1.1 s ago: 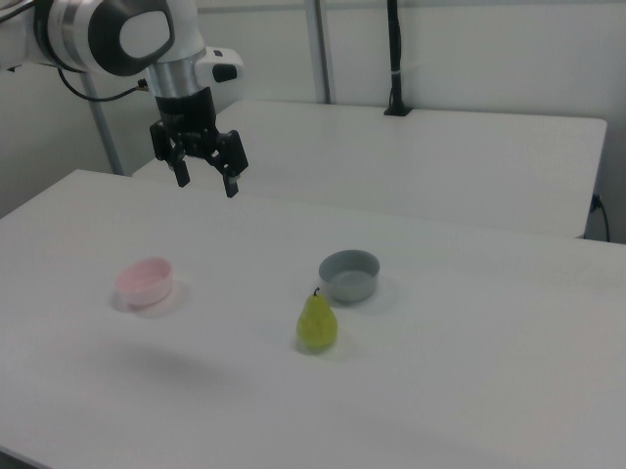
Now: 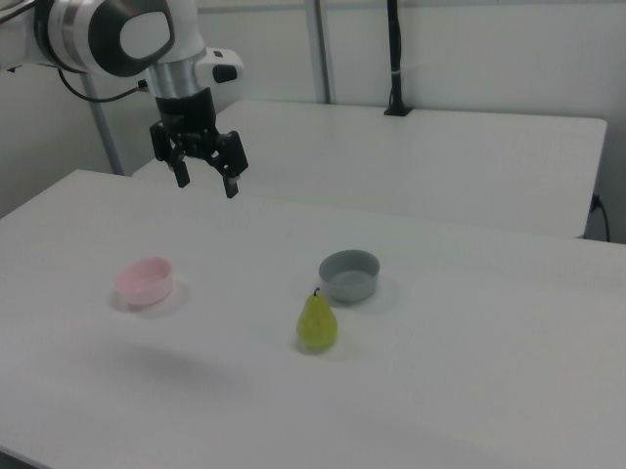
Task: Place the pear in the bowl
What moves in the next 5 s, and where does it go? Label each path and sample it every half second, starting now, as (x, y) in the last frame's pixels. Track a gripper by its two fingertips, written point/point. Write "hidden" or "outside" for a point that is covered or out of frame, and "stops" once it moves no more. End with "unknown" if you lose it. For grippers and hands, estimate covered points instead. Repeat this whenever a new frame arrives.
green pear: (317, 323) (317, 323) (317, 323) (317, 323) (317, 323) (314, 316) (303, 292) (293, 268) (248, 230) (202, 191) (147, 212)
gripper: (232, 195)/(188, 186) (252, 193)/(202, 191) (299, 212)/(244, 214) (333, 267)/(283, 264) (337, 311)/(292, 304) (334, 324)/(293, 316) (329, 326)/(298, 320) (312, 280)/(279, 275) (282, 212)/(247, 209) (223, 195)/(189, 192) (164, 219)/(132, 215)

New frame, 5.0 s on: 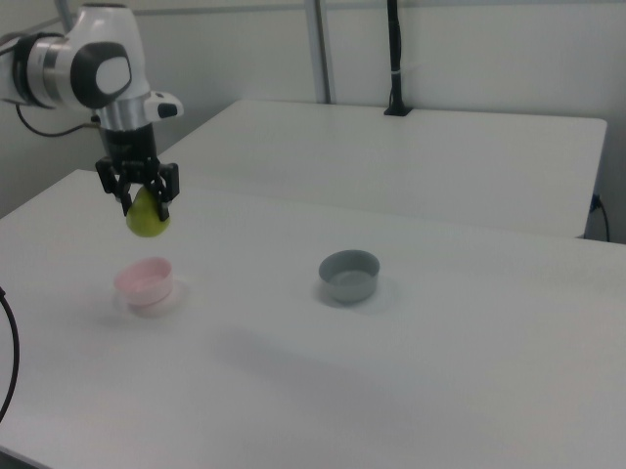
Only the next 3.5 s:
green pear: (147, 212) (142, 237) (138, 261) (138, 267) (138, 271) stops
gripper: (164, 218)/(132, 215) (153, 247)/(124, 244) (152, 266)/(125, 263) (155, 271)/(126, 268) (161, 255)/(124, 250) (180, 208)/(141, 199) (210, 189)/(171, 177) (231, 181)/(188, 171)

